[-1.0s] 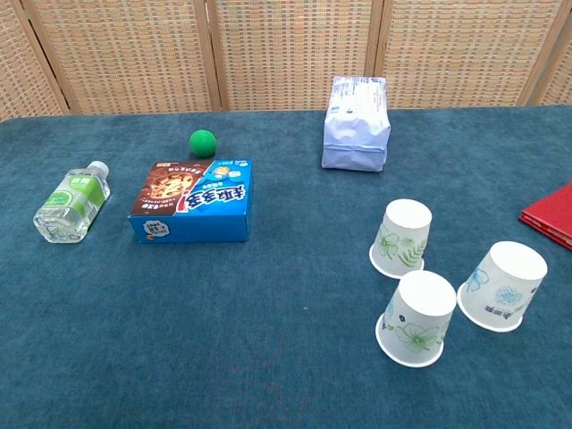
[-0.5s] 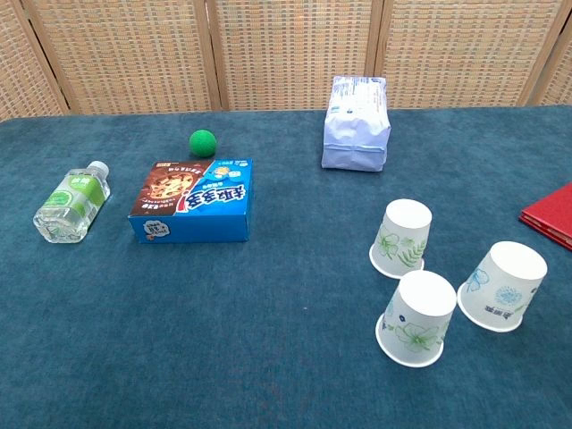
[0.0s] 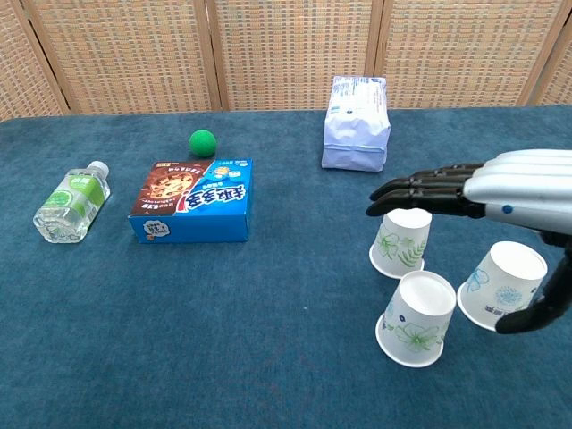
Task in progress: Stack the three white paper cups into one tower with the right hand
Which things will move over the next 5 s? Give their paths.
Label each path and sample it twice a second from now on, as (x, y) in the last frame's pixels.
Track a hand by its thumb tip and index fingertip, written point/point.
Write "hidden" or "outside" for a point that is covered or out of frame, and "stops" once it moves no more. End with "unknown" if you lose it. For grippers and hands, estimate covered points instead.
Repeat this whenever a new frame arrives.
white paper cup with green flower: (416, 319) (416, 319) (414, 318) (408, 309) (401, 296) (395, 211) (398, 168) (400, 184) (408, 196) (403, 231) (403, 231)
right five-fingered robot hand: (498, 326)/(367, 212) (442, 345)/(342, 260) (425, 336)/(375, 293) (417, 325)/(377, 288) (410, 313)/(374, 277) (402, 223)/(371, 188) (400, 178)/(375, 147) (401, 193)/(376, 166) (412, 206)/(383, 181) (461, 240)/(372, 154) (526, 287)/(433, 212)

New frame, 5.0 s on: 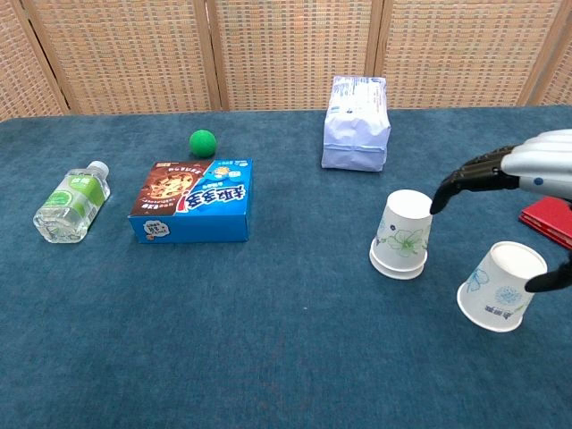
white paper cup with blue flowers: (501, 287) (501, 287) (503, 288) (506, 269) (492, 211) (437, 182) (407, 176) (406, 177) (417, 175) (418, 193) (405, 228)
right five-fingered robot hand: (526, 287)/(433, 212) (560, 308)/(473, 240) (543, 303)/(486, 256) (532, 281)/(494, 242) (520, 225)/(482, 180) (463, 194)/(427, 153) (429, 186)/(398, 147) (428, 185)/(396, 149) (440, 183)/(406, 147) (448, 194)/(402, 153) (478, 206)/(406, 129)

